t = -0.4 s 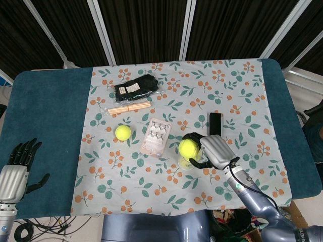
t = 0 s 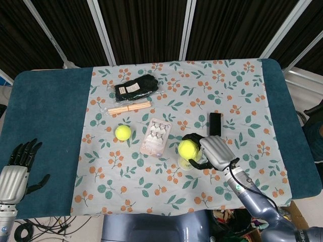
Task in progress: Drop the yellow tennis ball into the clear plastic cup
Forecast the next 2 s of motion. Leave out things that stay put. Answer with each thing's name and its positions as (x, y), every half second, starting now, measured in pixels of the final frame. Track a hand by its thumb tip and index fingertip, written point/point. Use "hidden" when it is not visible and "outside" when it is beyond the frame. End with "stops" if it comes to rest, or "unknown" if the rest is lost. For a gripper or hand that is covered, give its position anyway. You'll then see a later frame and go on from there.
right hand: (190, 160)/(183, 139) (193, 160)/(185, 139) (194, 163)/(186, 136) (213, 165)/(207, 134) (239, 165)/(237, 133)

